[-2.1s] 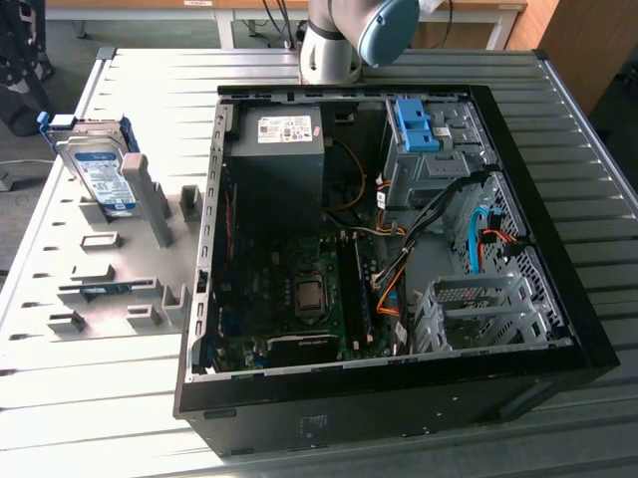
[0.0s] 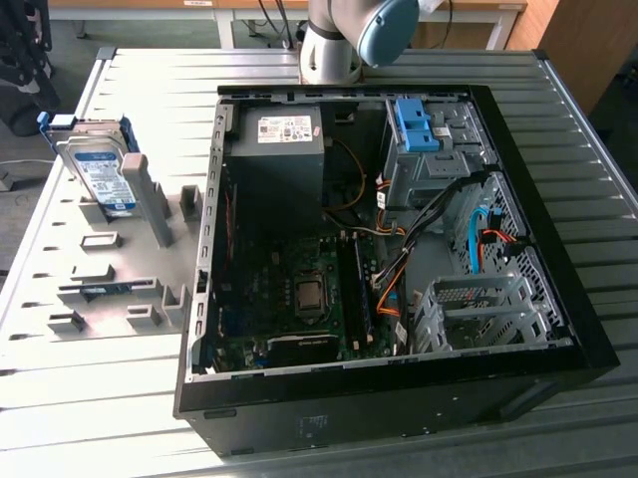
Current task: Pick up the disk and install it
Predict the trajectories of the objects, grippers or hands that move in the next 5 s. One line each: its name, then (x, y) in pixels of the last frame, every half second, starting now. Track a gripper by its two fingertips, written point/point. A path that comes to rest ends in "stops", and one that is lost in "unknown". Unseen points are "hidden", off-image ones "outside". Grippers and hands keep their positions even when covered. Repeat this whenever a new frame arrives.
gripper: (3, 161)/(3, 162) (5, 160)/(1, 164) (12, 153)/outside (18, 153)/outside (19, 156)/(1, 177) (20, 157)/(2, 182) (19, 161)/(1, 186) (20, 166)/(3, 190) (19, 169)/(2, 193) stops

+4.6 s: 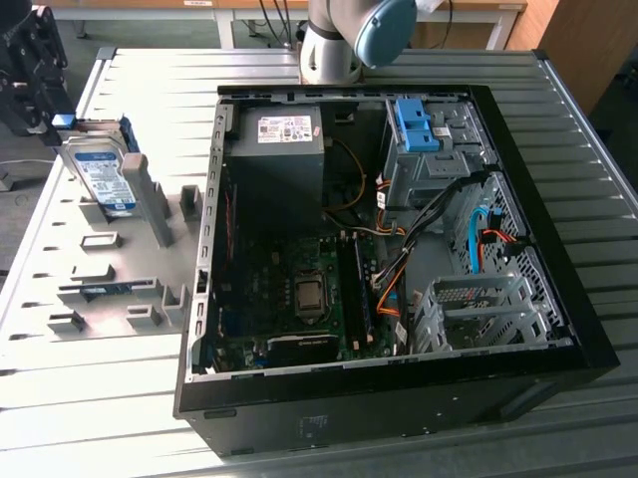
gripper: (21, 169)/(4, 193) (24, 172)/(8, 196) (27, 177)/(11, 201) (27, 180)/(14, 200) (29, 181)/(16, 201) (30, 183)/(18, 203) stops

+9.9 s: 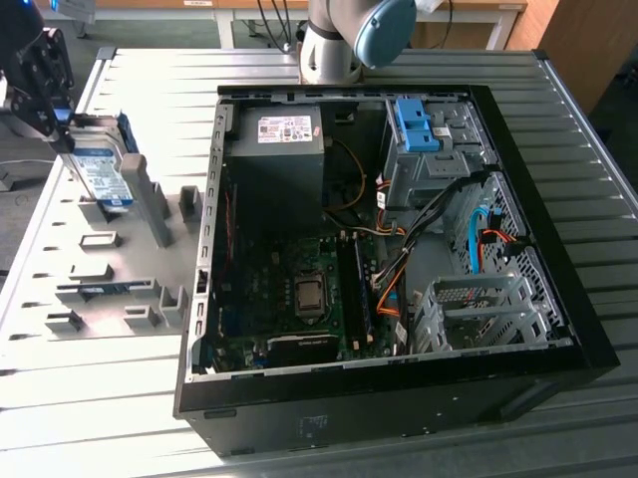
hard disk in blue caddy: (95, 160) (94, 158) (93, 157) (92, 155) (91, 154) (90, 153) (90, 152) (88, 150) (87, 147) stops
gripper: (27, 184)/(17, 199) (26, 183)/(16, 197) (25, 181)/(15, 196) (24, 179)/(14, 194) (23, 179)/(13, 193) (23, 178)/(13, 193) (23, 177)/(13, 192) (22, 176)/(12, 191) (20, 174)/(10, 189) (18, 171)/(8, 186) (16, 167)/(5, 182)

